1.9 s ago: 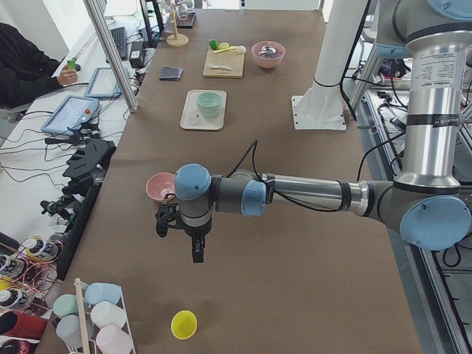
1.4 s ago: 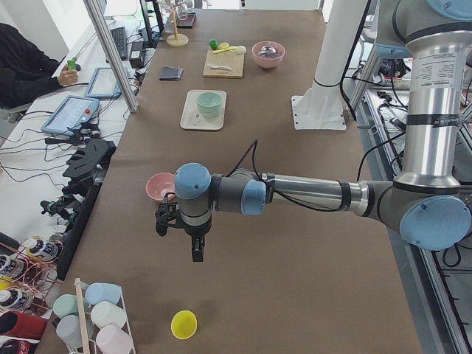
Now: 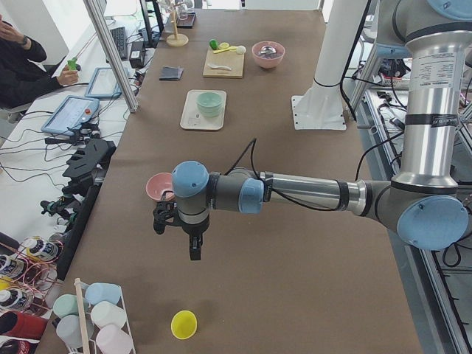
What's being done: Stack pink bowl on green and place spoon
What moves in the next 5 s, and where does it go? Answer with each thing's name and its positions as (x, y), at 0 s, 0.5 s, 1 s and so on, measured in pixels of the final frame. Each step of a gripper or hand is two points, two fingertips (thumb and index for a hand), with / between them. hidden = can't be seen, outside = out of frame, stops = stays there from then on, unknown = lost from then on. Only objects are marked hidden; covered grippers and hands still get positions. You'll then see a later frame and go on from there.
hand on the right: (4, 24)/(0, 21) (41, 52)/(42, 49) (64, 69)/(69, 67) outside outside outside outside outside outside outside outside
robot's left gripper: (197, 256)/(198, 230) (197, 257)/(199, 230) (197, 257)/(199, 230) (197, 257)/(199, 231) (197, 254)/(198, 227) (183, 231)/(188, 206) (159, 216)/(166, 194) (153, 208)/(158, 190) (156, 206)/(160, 189) (159, 206)/(162, 194) (163, 202)/(164, 199)
robot's right gripper: (242, 6)/outside (241, 6)/outside (241, 6)/outside (241, 6)/outside (241, 5)/outside (237, 4)/outside (231, 4)/outside (229, 6)/(229, 0) stops

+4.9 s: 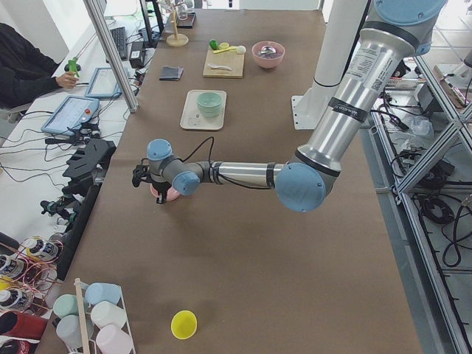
small pink bowl: (165, 187) (161, 181) (158, 174) (154, 167) (152, 159) (149, 151) (149, 150) (149, 149) (149, 149) (149, 147) (149, 143)
robot's left gripper: (163, 202)/(164, 199) (160, 197)/(161, 196) (155, 187)/(156, 186) (155, 179)/(155, 178) (153, 169)/(153, 168) (153, 162)/(153, 161) (153, 161)/(153, 160) (153, 161)/(153, 160) (153, 160)/(153, 159) stops
robot's right gripper: (229, 6)/(228, 2) (227, 6)/(227, 2) (218, 10)/(219, 8) (208, 32)/(212, 27) (211, 52)/(213, 45) (214, 64)/(215, 56) (216, 68)/(218, 61) (217, 69)/(220, 63) (218, 69)/(221, 63) (219, 68)/(220, 67) (216, 64)/(217, 63)

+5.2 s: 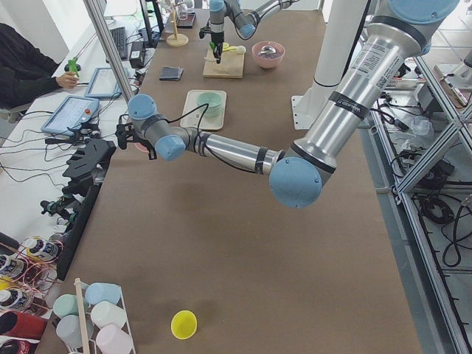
small pink bowl: (149, 142) (173, 116) (195, 93) (201, 94) (207, 95) (211, 96) stops
white spoon: (216, 60) (211, 54) (206, 48) (206, 48) (205, 47) (205, 47) (205, 47) (204, 47) (204, 52) (204, 59) (207, 68)
robot's left gripper: (154, 149)/(154, 148) (183, 111)/(182, 110) (198, 100)/(198, 99) (207, 97)/(207, 97) (209, 99)/(209, 99) (211, 102)/(211, 101) (211, 102)/(210, 101) (209, 106)/(208, 97) (205, 108)/(202, 91) (196, 116)/(192, 98) (193, 124)/(190, 106)
robot's right gripper: (214, 60)/(215, 59) (209, 52)/(209, 51) (207, 49)/(207, 48) (206, 49)/(207, 48) (206, 49)/(207, 48) (206, 49)/(207, 48) (206, 49)/(207, 48) (206, 49)/(207, 48) (204, 47)/(205, 46) (201, 55)/(201, 55) (205, 69)/(207, 69)

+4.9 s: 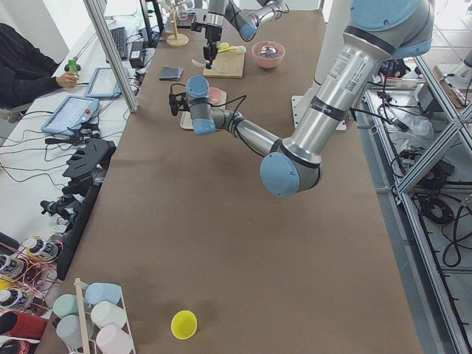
white spoon: (204, 66) (216, 76) (219, 81) (217, 81) (216, 88) (215, 97) stops
hand on the left: (73, 72)/(78, 77) (73, 72)/(78, 77) (73, 72)/(78, 77) (73, 72)/(78, 77) (73, 72)/(78, 77) (73, 72)/(78, 77) (73, 72)/(78, 77) (73, 72)/(78, 77) (68, 70)/(73, 74) (60, 66)/(66, 71) (52, 63)/(58, 67)
robot's left gripper: (193, 123)/(190, 105) (193, 125)/(189, 107) (192, 126)/(189, 108) (192, 127)/(189, 110) (193, 128)/(189, 110) (193, 129)/(189, 111) (188, 143)/(187, 125) (170, 185)/(174, 165) (167, 227)/(174, 204) (175, 247)/(182, 223) (173, 247)/(180, 222)
robot's right gripper: (204, 68)/(205, 68) (214, 80)/(216, 80) (224, 82)/(225, 81) (219, 82)/(220, 80) (218, 84)/(219, 83) (215, 84)/(219, 78) (213, 71)/(217, 64) (218, 48)/(218, 40) (223, 28)/(222, 21) (225, 15)/(225, 9) (226, 12)/(225, 7)

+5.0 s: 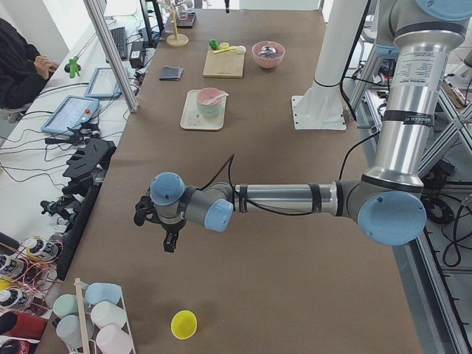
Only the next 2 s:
hand on the left: (52, 63)/(58, 67) (39, 84)/(39, 90) (28, 102)/(21, 111) (25, 100)/(21, 109) (22, 99)/(21, 108)
robot's left gripper: (173, 246)/(179, 221) (175, 243)/(181, 219) (185, 256)/(188, 230) stops

